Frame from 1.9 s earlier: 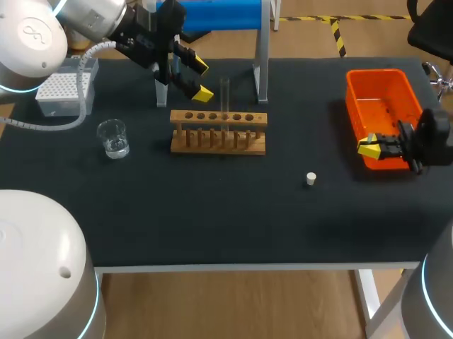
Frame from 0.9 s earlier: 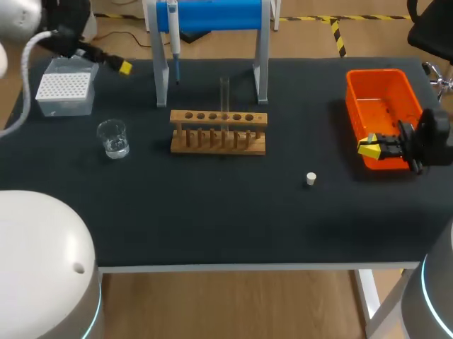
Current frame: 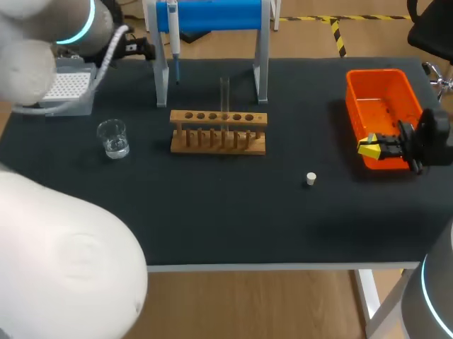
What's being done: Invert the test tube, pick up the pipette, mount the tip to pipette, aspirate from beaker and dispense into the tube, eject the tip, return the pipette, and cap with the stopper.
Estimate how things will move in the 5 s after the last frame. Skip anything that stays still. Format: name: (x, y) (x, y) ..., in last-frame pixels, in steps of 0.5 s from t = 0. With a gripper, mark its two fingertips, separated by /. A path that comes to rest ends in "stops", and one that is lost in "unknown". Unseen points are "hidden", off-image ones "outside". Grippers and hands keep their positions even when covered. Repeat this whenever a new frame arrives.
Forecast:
robot's left gripper: (115, 63)/(150, 57) (125, 59)/(159, 46) (123, 50)/(154, 36) (130, 51)/(161, 36) (132, 54)/(166, 47) (142, 45)/(177, 41) (144, 42)/(180, 41) (152, 29)/(187, 29) (154, 23)/(187, 24) (156, 20)/(189, 21) (157, 18)/(190, 20)

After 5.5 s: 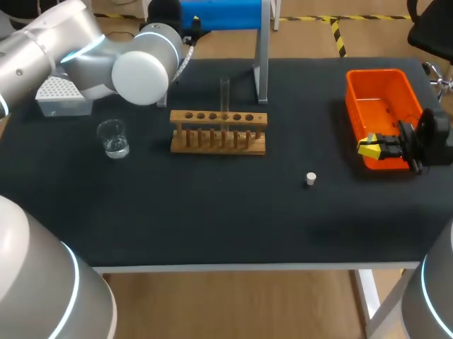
robot's left gripper: (160, 17)/(193, 19) (158, 16)/(190, 17) (165, 17)/(182, 18) (164, 18)/(182, 19) (169, 19)/(178, 19) (169, 16)/(178, 16) (167, 4)/(176, 4) outside outside outside/(155, 1) (151, 1)/(160, 3)

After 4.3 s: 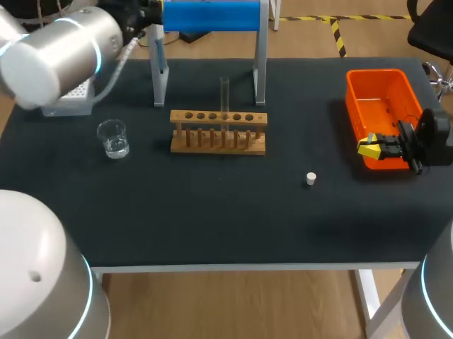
white and blue pipette: (159, 25) (161, 29) (168, 33) (189, 39) (206, 45) (208, 46) (211, 45) (214, 45) (215, 45) (216, 45) (219, 47)
robot's left gripper: outside outside/(154, 1) (164, 5)/(173, 8) (192, 15)/(200, 20) (205, 21)/(214, 27) (205, 24)/(214, 29) (212, 25)/(221, 31) (212, 20)/(221, 26) (214, 22)/(222, 28) (215, 22)/(223, 28) (219, 23)/(225, 30)

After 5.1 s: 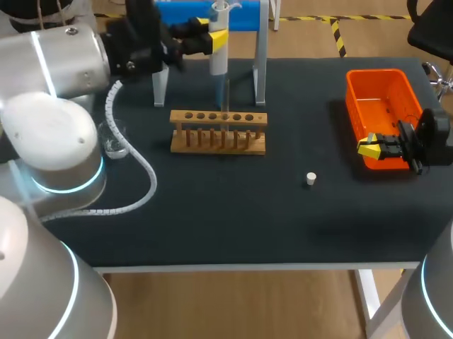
white and blue pipette: (219, 48) (215, 55) (211, 59) (209, 58) (213, 65) stops
translucent blue pipette tip: (369, 144) (369, 144) (369, 144) (369, 144) (369, 144) (369, 144) (369, 144) (369, 144) (369, 144) (345, 147) (316, 147)
robot's left gripper: (221, 25)/(227, 32) (221, 34)/(222, 43) (219, 43)/(216, 51) (213, 39)/(212, 48) (214, 45)/(215, 54) stops
robot's right gripper: (356, 148)/(356, 146) (356, 148)/(356, 146) (356, 148)/(356, 146) (356, 148)/(356, 146) (356, 148)/(356, 146) (356, 148)/(356, 146) (356, 148)/(356, 146) (356, 148)/(356, 146) (356, 148)/(356, 146) (339, 151)/(338, 149) (302, 151)/(302, 149)

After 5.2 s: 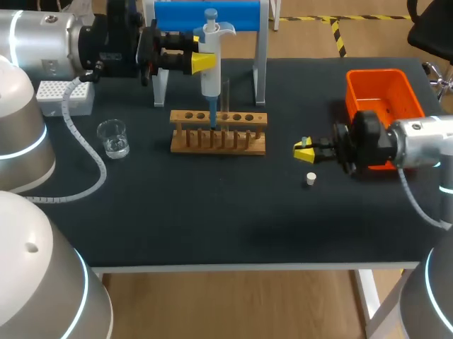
translucent blue pipette tip: (303, 147) (301, 148) (301, 148) (273, 148) (239, 150) (226, 150) (218, 149) (213, 148) (213, 146) (214, 143) (213, 141)
robot's right gripper: (293, 152)/(292, 150) (289, 153)/(289, 151) (289, 153)/(289, 151) (263, 150)/(262, 148) (229, 158)/(228, 156) (204, 154)/(203, 152) (203, 153)/(203, 151) (202, 154)/(201, 152) (201, 151)/(201, 149) (202, 148)/(202, 146) (200, 145)/(200, 142)

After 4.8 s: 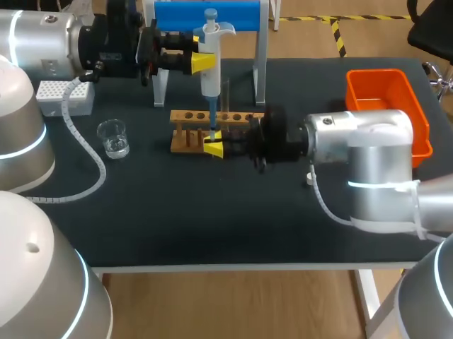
robot's right gripper: (201, 147)/(200, 144) (201, 143)/(201, 141) (200, 141)/(200, 139) (201, 139)/(201, 137) (198, 135)/(198, 133) (198, 138)/(197, 123) (205, 162)/(203, 132) (212, 170)/(210, 141) stops

